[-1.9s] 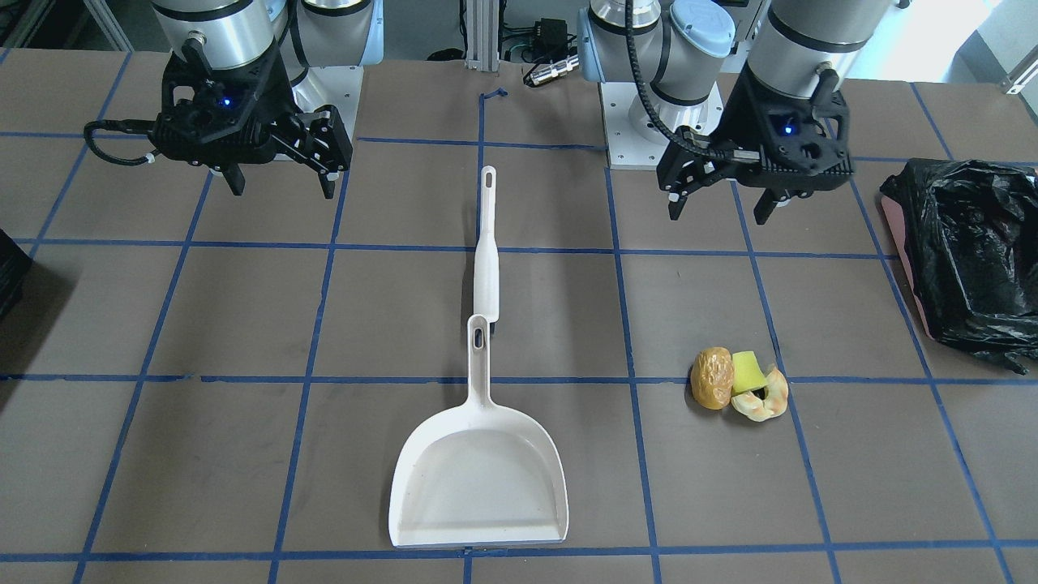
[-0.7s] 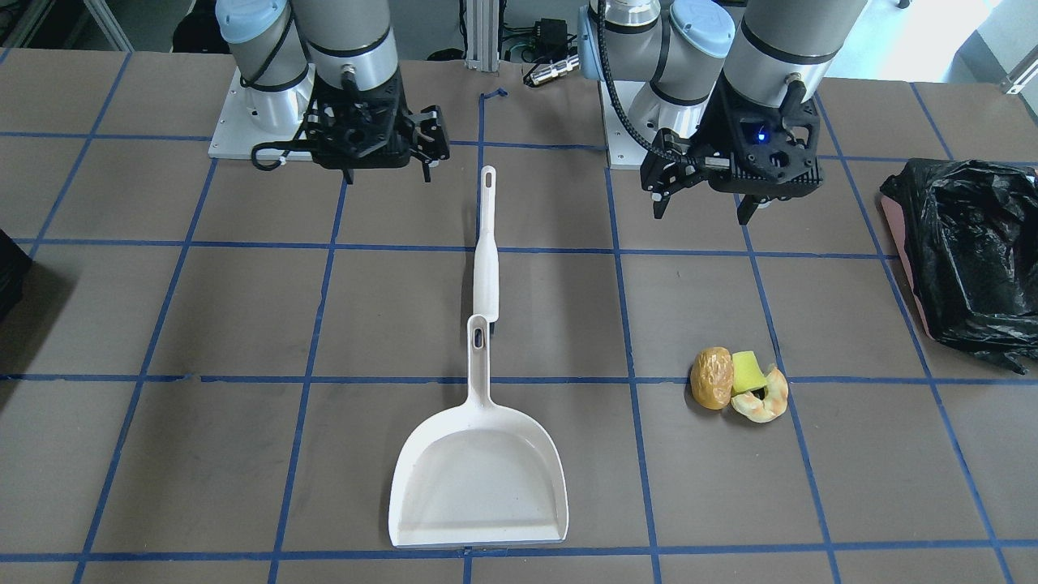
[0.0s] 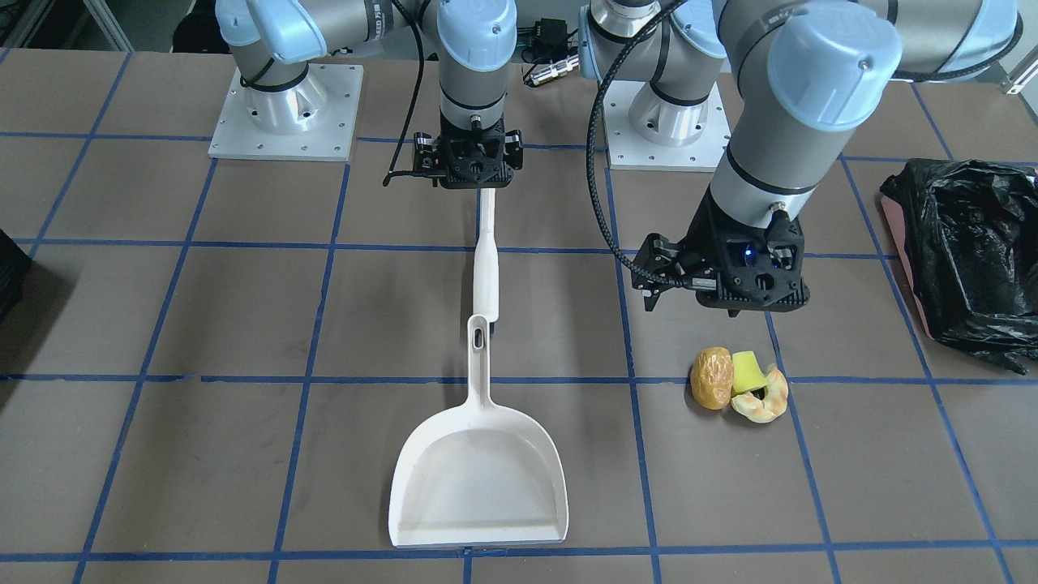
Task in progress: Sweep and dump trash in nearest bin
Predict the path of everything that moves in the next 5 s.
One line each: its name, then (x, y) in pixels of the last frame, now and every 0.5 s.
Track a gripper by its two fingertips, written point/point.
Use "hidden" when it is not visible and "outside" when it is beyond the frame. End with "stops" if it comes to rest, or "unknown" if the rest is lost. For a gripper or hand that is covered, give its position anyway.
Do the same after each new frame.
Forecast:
white dustpan: (478, 462) (478, 462) (478, 462) (478, 462) (478, 462) (478, 462) (478, 462) (481, 475) (484, 494) (602, 490) (771, 477)
robot's left gripper: (724, 311)/(648, 306) (652, 355)/(578, 347) (567, 377)/(499, 368) (523, 371)/(460, 362) (516, 360)/(457, 350) (506, 356)/(451, 347) (492, 351)/(455, 345) (481, 349)/(459, 345) (494, 359)/(471, 354) (613, 404)/(589, 397) (823, 377)/(797, 366)
robot's right gripper: (494, 182)/(436, 183) (511, 181)/(457, 186) (513, 183)/(462, 194) (511, 192)/(461, 203) (509, 194)/(460, 199) (492, 198)/(477, 200) (489, 195)/(474, 197) (479, 182)/(464, 183) (478, 182)/(462, 183) (478, 182)/(463, 183) (486, 186)/(470, 187)

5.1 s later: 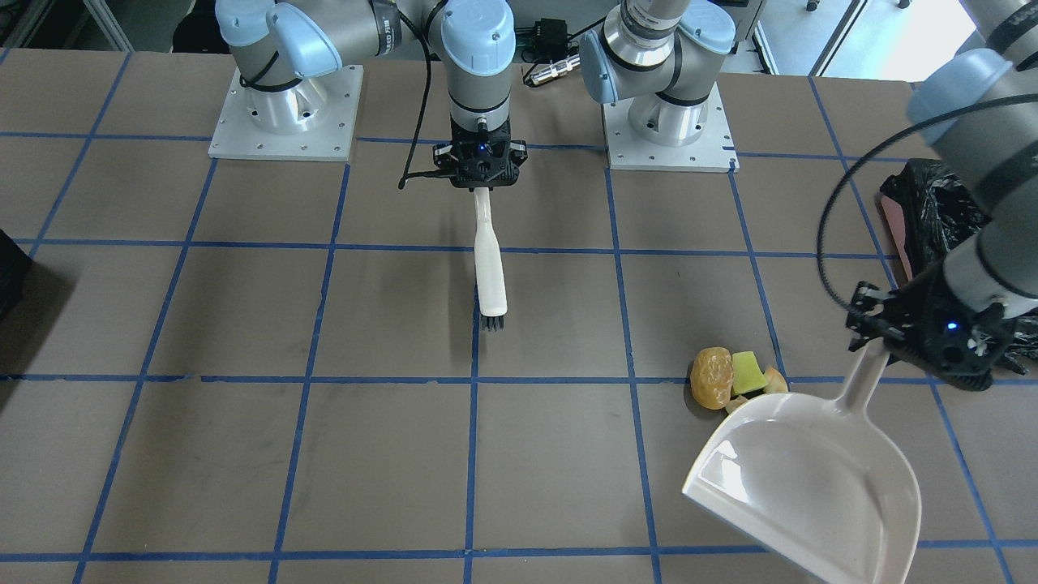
white dustpan: (811, 474) (840, 439) (870, 403) (877, 382) (863, 375) (850, 368) (850, 368) (850, 368) (847, 368) (845, 368) (884, 358)
white hand brush: (488, 250) (491, 255) (493, 260) (532, 274) (604, 297) (676, 320) (733, 329) (783, 337) (764, 329) (744, 322) (650, 310)
brown bread roll: (710, 378) (710, 378) (710, 378) (710, 378) (710, 378) (712, 378) (769, 387) (822, 394) (816, 389) (810, 384) (853, 370)
yellow sponge: (746, 371) (746, 371) (746, 371) (746, 371) (746, 371) (747, 372) (798, 374) (845, 376) (841, 372) (837, 367) (879, 352)
pale curved croissant: (762, 399) (761, 400) (760, 400) (759, 401) (759, 401) (760, 401) (814, 399) (864, 397) (861, 392) (858, 387) (902, 373)
robot's left gripper: (866, 365)/(841, 352) (988, 323)/(969, 304) (1008, 345)/(994, 325) (991, 362)/(982, 341) (978, 369)/(971, 348) (969, 374)/(964, 353) (969, 374)/(964, 353) (969, 374)/(963, 353) (967, 374)/(962, 353) (960, 377)/(955, 356) (940, 384)/(934, 363)
robot's right gripper: (488, 188)/(472, 188) (503, 194)/(487, 192) (535, 203)/(520, 197) (601, 229)/(588, 220) (671, 259)/(658, 249) (717, 272)/(703, 265) (745, 266)/(728, 264) (770, 268)/(754, 272) (755, 260)/(739, 265) (726, 243)/(709, 245) (650, 253)/(633, 253)

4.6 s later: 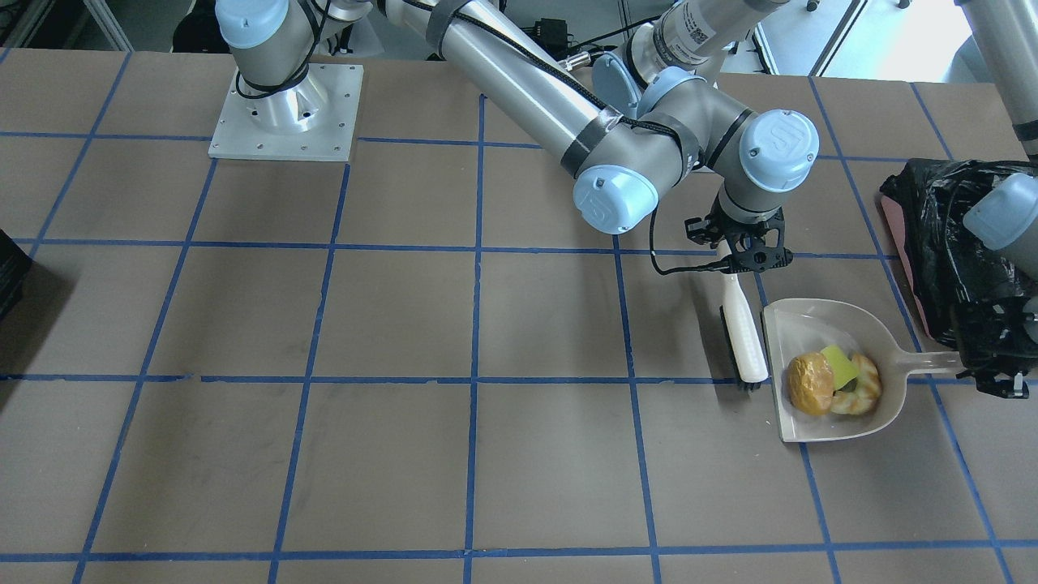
white dustpan: (845, 368) (890, 356) (935, 344) (979, 298) (1010, 241) (1022, 213) (1032, 194) (1032, 207) (1033, 220) (978, 281) (900, 363)
white hand brush: (741, 321) (636, 308) (530, 295) (477, 286) (477, 282) (480, 282) (483, 282) (480, 282) (478, 282) stops
brown bread roll: (809, 383) (860, 369) (911, 354) (970, 305) (1009, 256) hidden hidden hidden hidden hidden hidden
yellow sponge: (837, 367) (885, 350) (933, 334) (990, 285) (1027, 234) (1025, 227) (1023, 226) (1020, 252) (1016, 279) stops
pale curved croissant: (858, 386) (909, 371) (960, 356) hidden hidden hidden (946, 227) (951, 241) (956, 255) hidden hidden
robot's left gripper: (957, 379)/(952, 358) (940, 384)/(933, 363) (1022, 352)/(1009, 331) outside outside outside outside outside outside outside outside
robot's right gripper: (720, 243)/(704, 245) (634, 254)/(617, 253) (520, 229)/(503, 227) (480, 214)/(464, 213) (479, 213)/(464, 213) (486, 213)/(470, 213) (487, 213)/(472, 213) (485, 213)/(470, 213) (483, 213)/(468, 212) (494, 212)/(456, 210) (504, 212)/(447, 209)

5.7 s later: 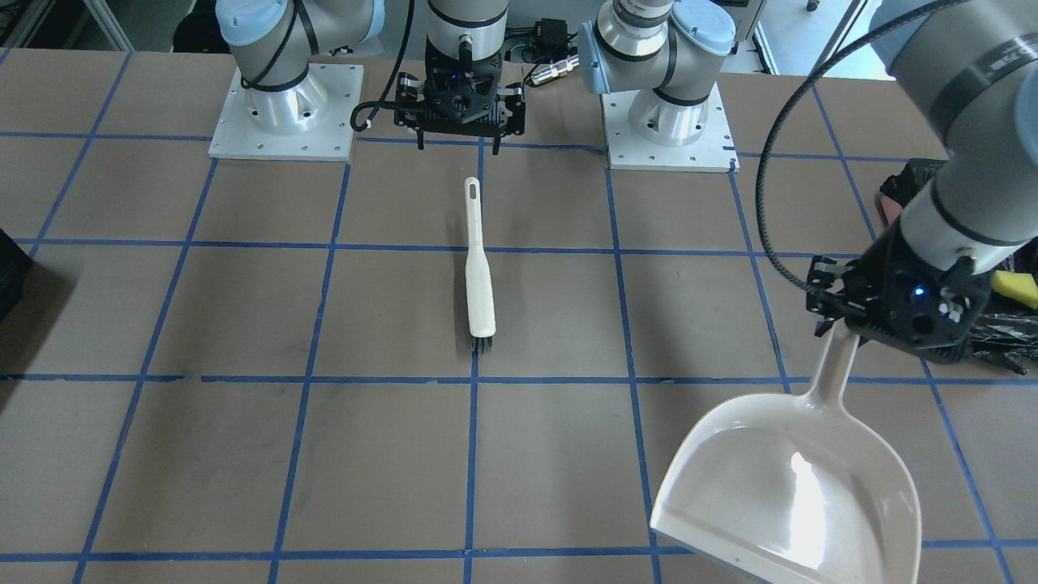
white dustpan: (795, 474) (657, 473) (528, 472) (510, 469) (492, 465) (475, 462) (473, 459) stops
robot's left gripper: (850, 344)/(821, 332) (686, 347)/(660, 339) (579, 340)/(555, 333) (529, 334)/(506, 329) (514, 335)/(491, 331) (510, 342)/(488, 338) (505, 343)/(483, 339) (497, 336)/(472, 333) (502, 328)/(451, 324) (564, 342)/(498, 333) (729, 326)/(654, 313)
robot's right gripper: (491, 152)/(423, 146) (396, 153)/(318, 149) (302, 145)/(218, 146) (275, 165)/(183, 165) (276, 175)/(184, 172) (285, 171)/(197, 164) (292, 167)/(206, 162) stops

